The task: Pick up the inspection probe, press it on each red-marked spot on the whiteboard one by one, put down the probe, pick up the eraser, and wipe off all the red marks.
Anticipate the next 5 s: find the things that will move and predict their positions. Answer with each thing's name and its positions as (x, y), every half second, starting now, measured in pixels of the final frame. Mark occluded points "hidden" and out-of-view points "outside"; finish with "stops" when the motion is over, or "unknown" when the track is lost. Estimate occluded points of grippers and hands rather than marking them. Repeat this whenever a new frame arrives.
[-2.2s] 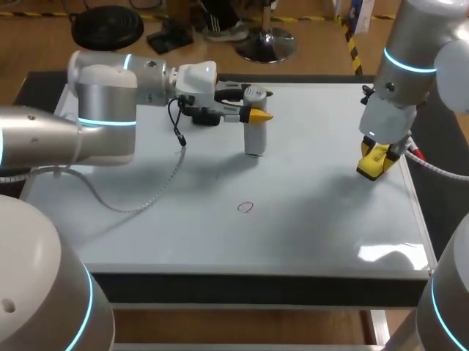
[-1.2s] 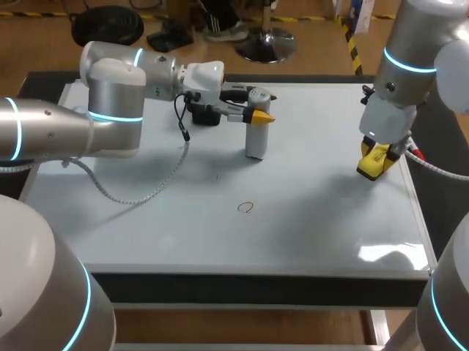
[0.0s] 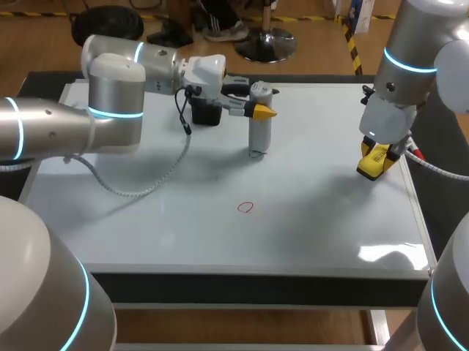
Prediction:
gray inspection probe: (260, 118) (260, 88) (259, 61) (256, 43) (254, 39) (254, 40) (254, 40) (254, 40) hidden hidden hidden
yellow whiteboard eraser: (377, 159) (377, 159) (377, 159) (377, 159) (377, 159) (377, 159) (345, 158) (314, 157) (285, 154) (256, 151) (248, 152)
robot's left gripper: (272, 100) (272, 70) (271, 44) (267, 21) stops
robot's right gripper: (377, 161) (377, 161) (377, 161) (377, 161) (377, 161) (377, 161) (361, 158) (312, 159) (273, 155) (252, 152) (248, 153)

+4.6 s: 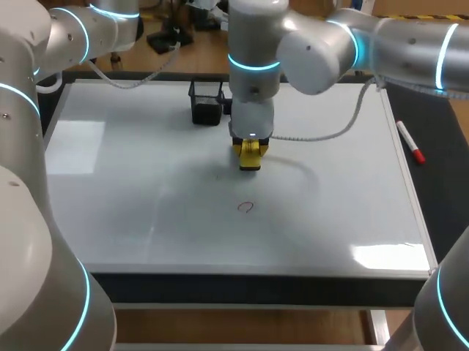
gray inspection probe: hidden hidden hidden hidden (254, 40) (254, 40) (254, 40) (254, 40) (254, 40) (255, 43) (257, 56)
yellow whiteboard eraser: (251, 151) (248, 152) (251, 153) (264, 154) (278, 154) (300, 147) (332, 148) (362, 150) stops
robot's left gripper: (266, 21) (266, 21) (266, 21) (266, 21) (266, 21) (266, 21) (266, 21) (266, 21) (266, 21) (267, 22) (269, 35)
robot's right gripper: (250, 152) (248, 154) (252, 155) (264, 156) (278, 157) (296, 149) (336, 147) (362, 151) stops

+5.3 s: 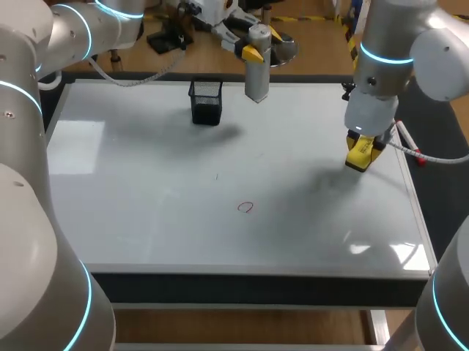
gray inspection probe: (258, 64) (256, 78) (251, 97) (247, 119) (243, 139) (244, 157) (245, 168) (246, 173) (246, 175) (245, 176) (239, 171)
robot's left gripper: (270, 46) (267, 62) (260, 81) (254, 106) (252, 126) (254, 145) (256, 156) (256, 161) stops

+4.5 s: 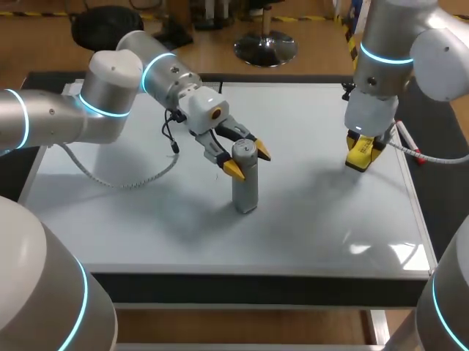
gray inspection probe: (245, 176) (239, 171) (234, 166) (229, 162) (204, 151) (177, 140) (158, 129) (138, 126) (129, 119) stops
yellow whiteboard eraser: (363, 151) (363, 151) (363, 151) (363, 151) (363, 151) (363, 151) (363, 151) (363, 151) (363, 151) (363, 151) (354, 154)
robot's left gripper: (255, 164) (255, 164) (253, 164) (239, 149) (213, 138) (187, 128) (166, 116) (146, 111) (135, 106) stops

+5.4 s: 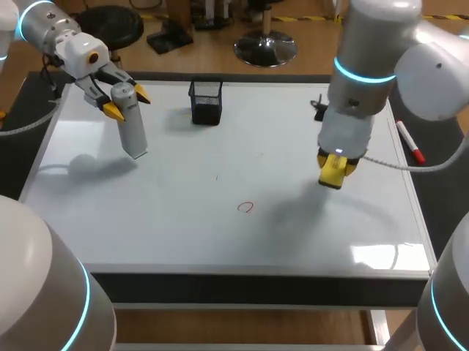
yellow whiteboard eraser: (335, 167) (300, 192) (263, 208) (241, 211) (236, 208) (239, 207) (251, 202) (264, 195) (275, 186) (278, 172) (279, 172)
robot's right gripper: (336, 167) (298, 194) (261, 213) (239, 213) (233, 209) (239, 210) (254, 208) (271, 207) (275, 186) (278, 174) (279, 174)

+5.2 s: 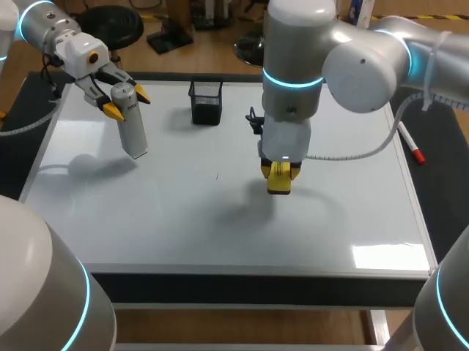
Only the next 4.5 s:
yellow whiteboard eraser: (280, 173) (282, 149) (276, 132) (274, 124) (273, 115) stops
robot's right gripper: (279, 175) (282, 152) (275, 135) (274, 121) (273, 114) (272, 113) (271, 115) (276, 113) (286, 103) (309, 91)

